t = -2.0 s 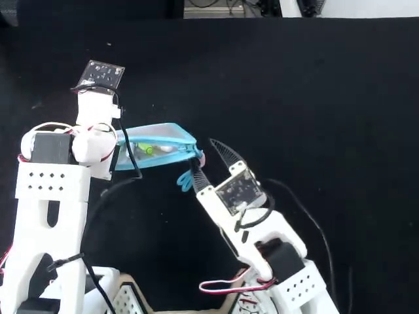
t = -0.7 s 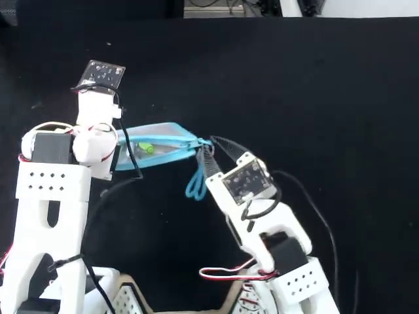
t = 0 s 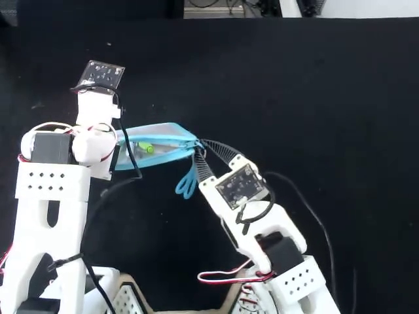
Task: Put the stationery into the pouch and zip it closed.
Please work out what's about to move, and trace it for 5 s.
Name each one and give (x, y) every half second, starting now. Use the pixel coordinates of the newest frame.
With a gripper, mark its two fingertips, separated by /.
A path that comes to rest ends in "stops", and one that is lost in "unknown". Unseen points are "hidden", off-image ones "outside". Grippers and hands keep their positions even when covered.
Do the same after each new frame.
left gripper: (117, 148)/(120, 150) (117, 148)/(120, 150) (117, 148)/(120, 150) (117, 148)/(120, 150) (116, 148)/(119, 150) (116, 148)/(120, 150) (117, 148)/(120, 150) (115, 146)/(120, 149) (111, 142)/(121, 145) (106, 138)/(123, 141) (95, 138)/(123, 142)
right gripper: (196, 147)/(200, 139) (196, 147)/(208, 132) (192, 154)/(204, 141) (190, 154)/(198, 142) (189, 152)/(197, 141) (190, 150)/(201, 136) (190, 149)/(201, 136) (189, 147)/(197, 137) (189, 144)/(196, 135) (189, 140)/(195, 134) (183, 127)/(188, 121)

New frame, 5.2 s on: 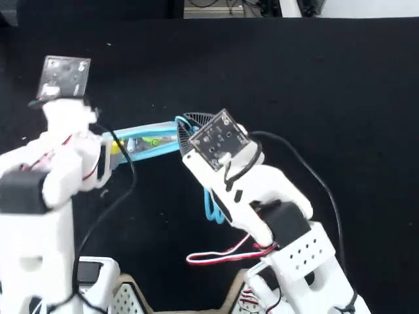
blue-trimmed mesh zipper pouch: (145, 141) (155, 181) (159, 198) (159, 198) (159, 198) (159, 198) (159, 198) (160, 196) (161, 189) (159, 178) (157, 170)
left gripper: (88, 139)/(124, 143) (80, 156)/(118, 161) (86, 165)/(122, 171) (93, 168)/(128, 173) (91, 170)/(126, 175) (87, 172)/(122, 176) (83, 175)/(117, 177) (85, 176)/(119, 180) (96, 187)/(129, 195) (111, 200)/(142, 213) (121, 200)/(151, 216)
right gripper: (178, 119)/(184, 114) (180, 109)/(185, 104) (199, 146)/(204, 142) (216, 186)/(222, 182) (218, 199)/(225, 194) (214, 206)/(224, 200) (210, 213)/(223, 206) (212, 204)/(218, 200) (205, 175)/(210, 171) (195, 146)/(200, 142) (189, 132)/(194, 128)

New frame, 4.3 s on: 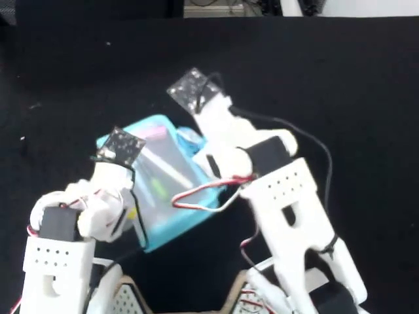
blue-trimmed mesh zipper pouch: (160, 181) (158, 173) (155, 165) (152, 162) (151, 162) (156, 165) (157, 162) (158, 147) stops
left gripper: (107, 201)/(139, 212) (117, 200)/(147, 215) (127, 199)/(156, 217) (125, 195)/(149, 210) (121, 190)/(137, 199) (120, 181)/(124, 184) (121, 154)/(125, 157) (121, 147)/(125, 149) stops
right gripper: (197, 152)/(202, 148) (191, 137)/(196, 134) (185, 123)/(190, 119) (185, 122)/(190, 118) (187, 126)/(192, 122) (197, 144)/(203, 140) (208, 174)/(218, 165) (227, 192)/(245, 173) (213, 184)/(241, 158) (205, 176)/(230, 154) (200, 168)/(219, 155)

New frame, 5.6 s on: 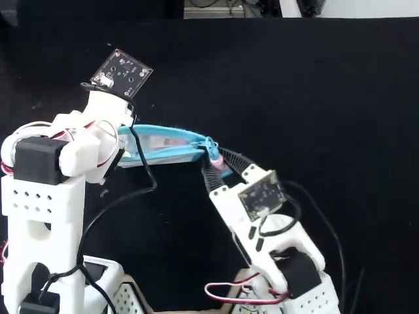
blue-trimmed mesh zipper pouch: (158, 145) (159, 144) (151, 150) (145, 133) (149, 134) (152, 131) (155, 129) (156, 128) (153, 131) (156, 130) (162, 125)
left gripper: (120, 148)/(124, 150) (115, 140)/(130, 146) (77, 101)/(118, 109) (52, 131)/(99, 135) (92, 132)/(128, 140) (95, 118)/(129, 123) (99, 105)/(131, 106) (107, 114)/(141, 116) (124, 154)/(164, 165) (118, 164)/(161, 175) (98, 152)/(140, 157)
right gripper: (205, 156)/(215, 147) (215, 152)/(223, 144) (208, 135)/(213, 130) (194, 103)/(200, 97) (201, 116)/(206, 111) (189, 129)/(194, 123) (177, 142)/(183, 135) (168, 147)/(174, 139) (164, 139)/(169, 131) (161, 136)/(167, 128) (161, 136)/(167, 129)

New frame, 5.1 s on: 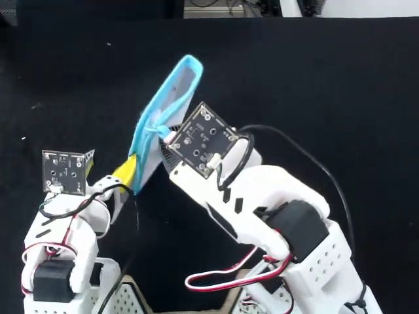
blue-trimmed mesh zipper pouch: (163, 124) (161, 130) (154, 132) (150, 130) (148, 130) (147, 130) (150, 131) (152, 131) (156, 135) (164, 142) (168, 146)
left gripper: (94, 150)/(136, 154) (95, 158)/(140, 161) (133, 150)/(172, 167) (129, 143)/(162, 157) (130, 150)/(152, 160) (131, 156)/(143, 162) (133, 159)/(141, 164) (135, 158)/(142, 164) (139, 161)/(146, 167) (148, 166)/(154, 173) (152, 168)/(158, 176)
right gripper: (161, 136)/(167, 129) (160, 137)/(166, 129) (160, 136)/(166, 128) (161, 135)/(167, 127) (162, 134)/(167, 126) (163, 133)/(169, 125) (182, 114)/(189, 107) (191, 106)/(199, 98) (204, 94)/(213, 85) (226, 91)/(236, 83) (235, 91)/(245, 83)

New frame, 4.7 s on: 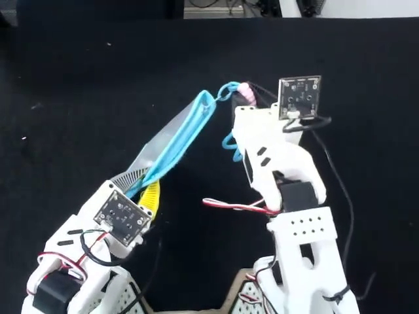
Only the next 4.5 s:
right gripper: (234, 90)/(245, 82) (235, 91)/(245, 83) (243, 89)/(252, 82) (241, 95)/(250, 89) (227, 106)/(243, 96) (210, 118)/(236, 103) (205, 120)/(236, 101) (207, 119)/(235, 100) (209, 119)/(232, 103) (214, 112)/(227, 101)

